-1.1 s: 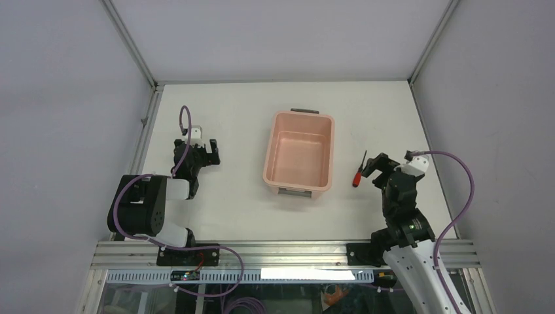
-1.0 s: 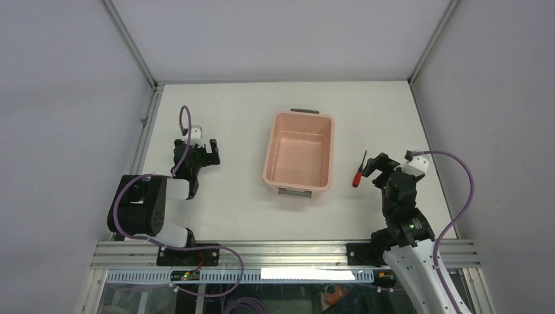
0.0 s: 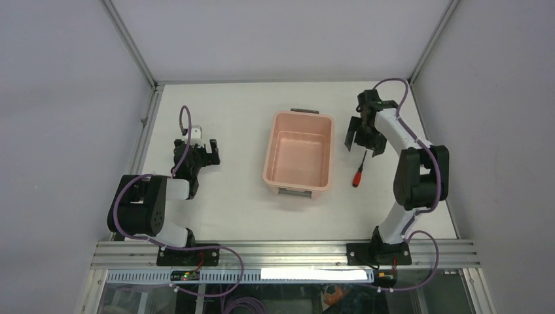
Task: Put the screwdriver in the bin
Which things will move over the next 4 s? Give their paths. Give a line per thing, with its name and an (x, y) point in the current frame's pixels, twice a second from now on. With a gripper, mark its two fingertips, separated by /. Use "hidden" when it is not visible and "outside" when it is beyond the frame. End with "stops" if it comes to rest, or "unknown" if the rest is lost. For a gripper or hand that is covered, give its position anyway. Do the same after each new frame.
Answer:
red-handled screwdriver: (360, 170) (356, 168) (368, 143) (324, 135) (294, 152) (298, 169) stops
robot's right gripper: (351, 149)/(372, 154) (354, 172)/(356, 172) (367, 147)/(368, 147) (326, 136)/(327, 136) (295, 158)/(296, 158) (295, 173)/(302, 173) (289, 157)/(308, 154) (323, 130)/(351, 130) (351, 157)/(376, 163)

